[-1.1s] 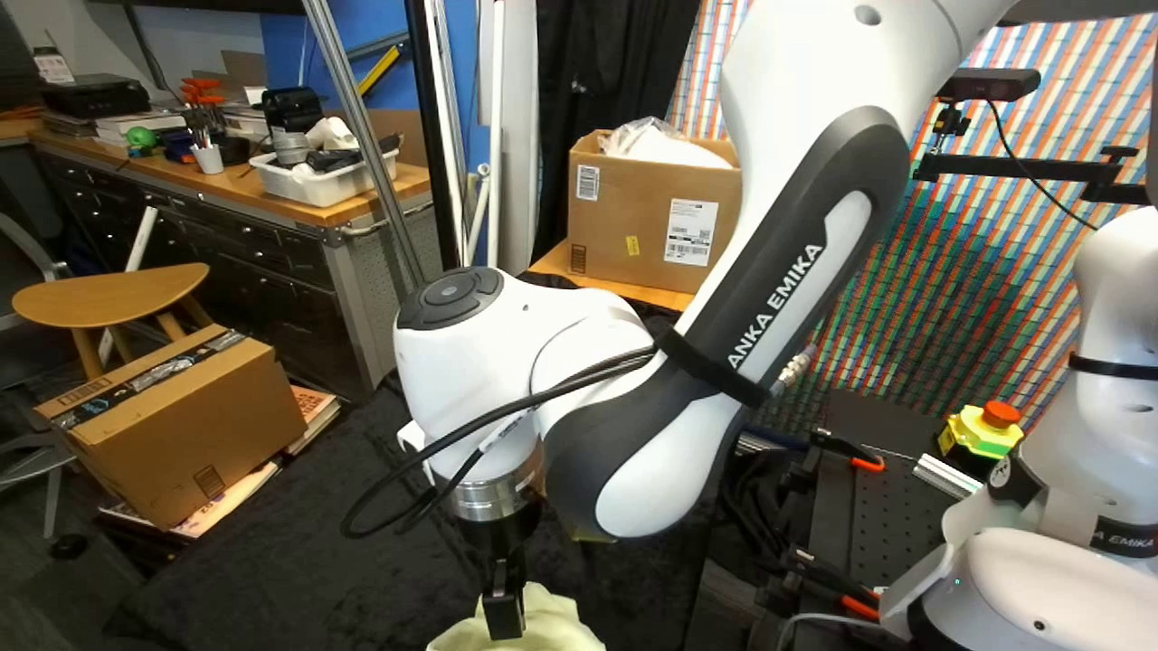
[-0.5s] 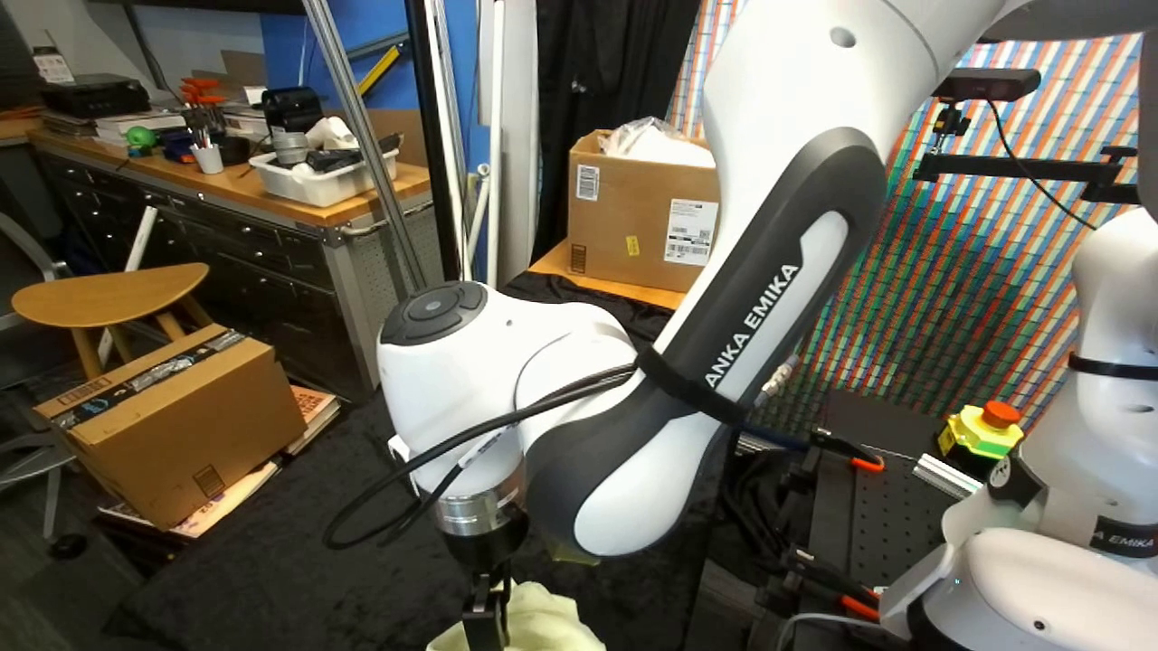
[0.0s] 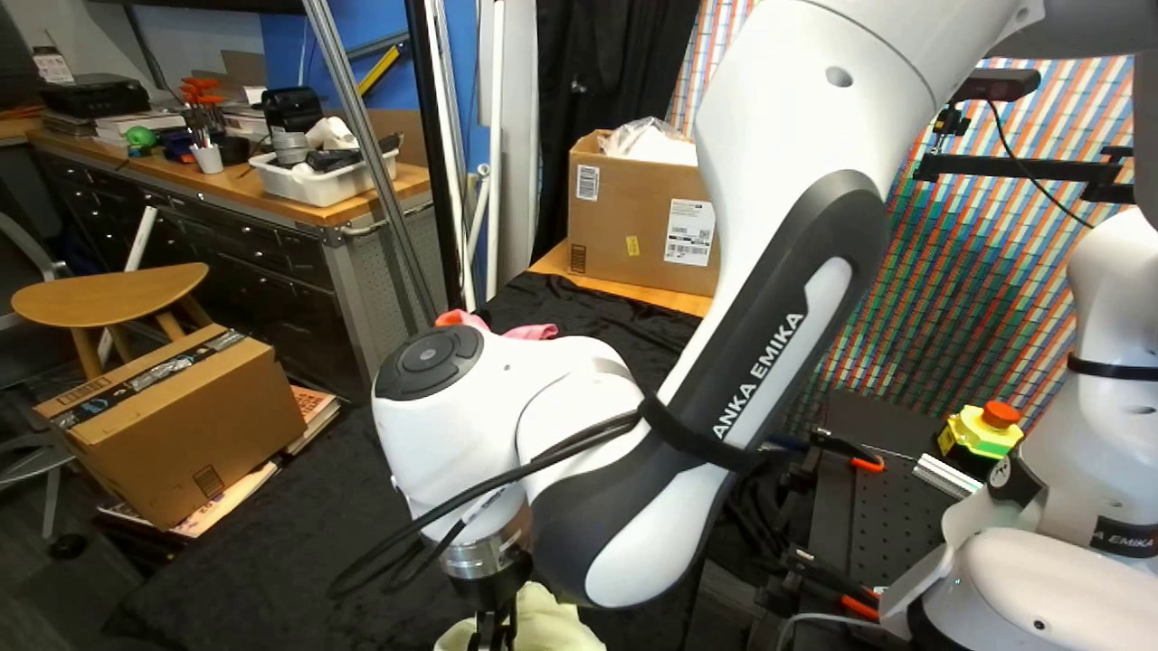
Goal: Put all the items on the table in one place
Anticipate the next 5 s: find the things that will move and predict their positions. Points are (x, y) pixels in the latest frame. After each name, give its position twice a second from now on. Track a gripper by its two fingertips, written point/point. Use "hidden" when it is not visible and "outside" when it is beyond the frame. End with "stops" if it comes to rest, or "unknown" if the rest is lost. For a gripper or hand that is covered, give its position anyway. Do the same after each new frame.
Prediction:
light green cloth: (518, 640) (518, 640) (518, 640) (518, 640) (518, 640) (518, 640) (518, 640) (518, 640) (505, 638) (474, 581) (446, 484)
gripper: (513, 578)/outside (517, 604)/outside (519, 602)/outside (513, 577)/outside (517, 562)/(506, 646) (525, 563)/(515, 644) (536, 578)/outside (538, 603)/(535, 647) (522, 614)/(521, 619) (477, 546)/(476, 552) (461, 419)/(458, 423)

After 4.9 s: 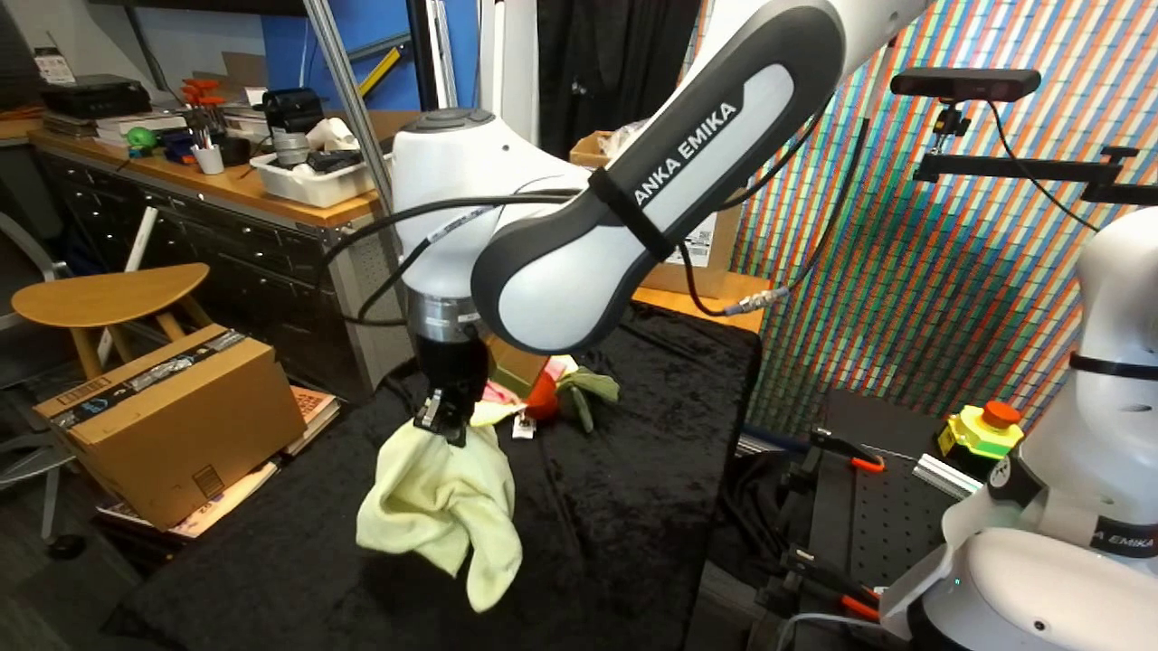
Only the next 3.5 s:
light green cloth: (443, 501) (463, 382) (483, 338) (491, 340) stops
gripper: (460, 435)/(457, 440) (481, 332)/(478, 334) (509, 289)/(505, 290) (524, 291)/(512, 293) (554, 287)/(515, 295) (602, 276)/(557, 295) (685, 223)/(646, 248) (735, 169)/(703, 194)

